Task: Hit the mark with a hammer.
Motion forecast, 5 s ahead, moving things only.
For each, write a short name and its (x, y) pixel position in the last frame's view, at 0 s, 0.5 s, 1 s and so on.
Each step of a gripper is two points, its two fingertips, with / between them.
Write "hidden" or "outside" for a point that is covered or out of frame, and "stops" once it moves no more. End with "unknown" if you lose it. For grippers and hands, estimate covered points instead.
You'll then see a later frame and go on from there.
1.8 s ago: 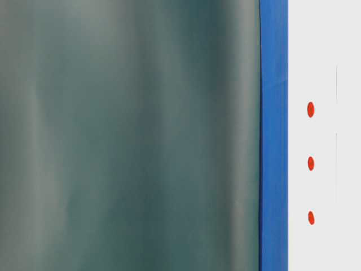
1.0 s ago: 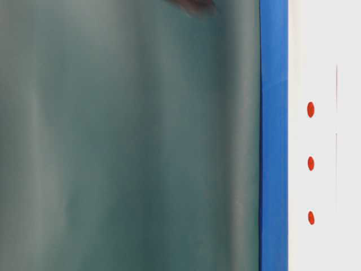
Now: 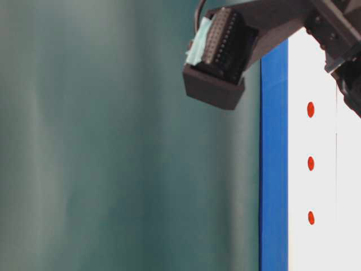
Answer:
wooden mallet: hidden hidden (334, 208) (242, 201) (199, 183) (144, 194) (136, 195) (130, 195) (125, 195) (126, 195) (129, 195)
right gripper: (360, 172)/(360, 172) (360, 164)/(360, 166) (343, 158)/(340, 162) (259, 159)/(248, 165) (214, 161)/(205, 165) (161, 172)/(136, 170) (153, 174)/(127, 173) (146, 176)/(121, 176) (141, 178)/(116, 178) (142, 178)/(117, 178) (149, 176)/(119, 178)

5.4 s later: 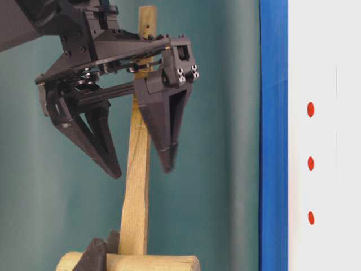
wooden mallet: (135, 196) (141, 197) (148, 197) (149, 198) (151, 197) (169, 186) (175, 173) (170, 163) (212, 161) (222, 155) (199, 136)
right gripper: (169, 171)/(117, 177) (176, 156)/(137, 162) (183, 140)/(157, 147) (184, 134)/(168, 141) (183, 134)/(172, 141) (196, 115)/(186, 122) (204, 98)/(193, 105) (198, 101)/(189, 106) (232, 102)/(224, 106) (243, 94)/(236, 98) (226, 75)/(219, 80)
left gripper: (100, 239)/(115, 231) (112, 247)/(119, 235) (123, 255)/(122, 240) (127, 259)/(123, 241) (125, 261)/(123, 240) outside outside outside outside outside outside

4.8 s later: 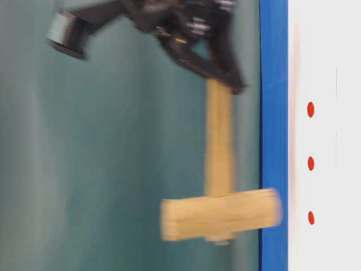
wooden mallet: (220, 150) (166, 114) (266, 106) (202, 80) (243, 60) (226, 55) (168, 61) (175, 109) (185, 174) (183, 181) (183, 181)
right gripper: (244, 89)/(237, 93) (198, 53)/(189, 58) (314, 33)/(306, 39) (235, 12)/(226, 19) (277, 3)/(269, 5) (261, 0)/(253, 1) (202, 0)/(195, 3) (210, 38)/(201, 45) (217, 117)/(207, 123) (215, 123)/(205, 129) (215, 123)/(206, 130)

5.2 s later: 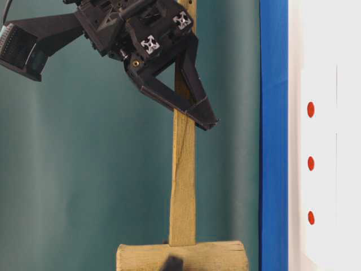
wooden mallet: (183, 182) (183, 183) (183, 182) (194, 185) (196, 189) (174, 191) (162, 194) (164, 196) (171, 198) (182, 193) (201, 181)
right gripper: (215, 124)/(206, 130) (217, 124)/(206, 130) (216, 124)/(206, 130) (212, 128)/(198, 132) (207, 132)/(187, 135) (205, 134)/(182, 137) (202, 134)/(181, 139) (199, 136)/(183, 141) (199, 136)/(186, 141) (203, 130)/(190, 136) (213, 115)/(202, 120)
left gripper: (177, 257)/(166, 242) (178, 227)/(166, 216) (179, 226)/(167, 217) (185, 229)/(175, 220) (178, 227)/(180, 226) (149, 221)/(176, 231) (137, 221)/(175, 231) (139, 223)/(177, 233) (139, 224)/(185, 238) (138, 224)/(193, 241) outside

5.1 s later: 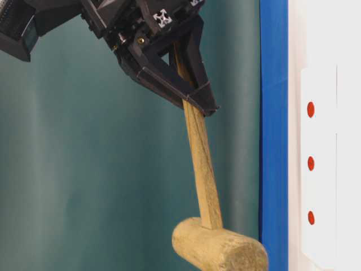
wooden mallet: (205, 178) (202, 178) (205, 182) (239, 193) (320, 201) hidden hidden hidden hidden hidden hidden
right gripper: (215, 111)/(205, 116) (213, 110)/(202, 115) (217, 106)/(206, 113) (256, 105)/(243, 112) (330, 99)/(325, 107) (360, 108)/(360, 115) (360, 116)/(360, 123) (360, 114)/(360, 122) (360, 107)/(350, 109) (234, 88)/(221, 104) (152, 33)/(144, 39)

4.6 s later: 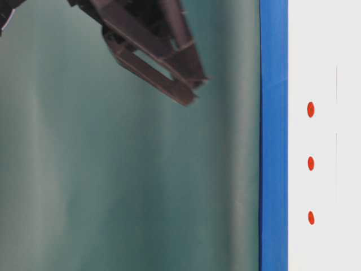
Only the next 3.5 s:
right gripper: (204, 83)/(191, 103) (140, 21)/(133, 24) outside outside outside outside outside outside

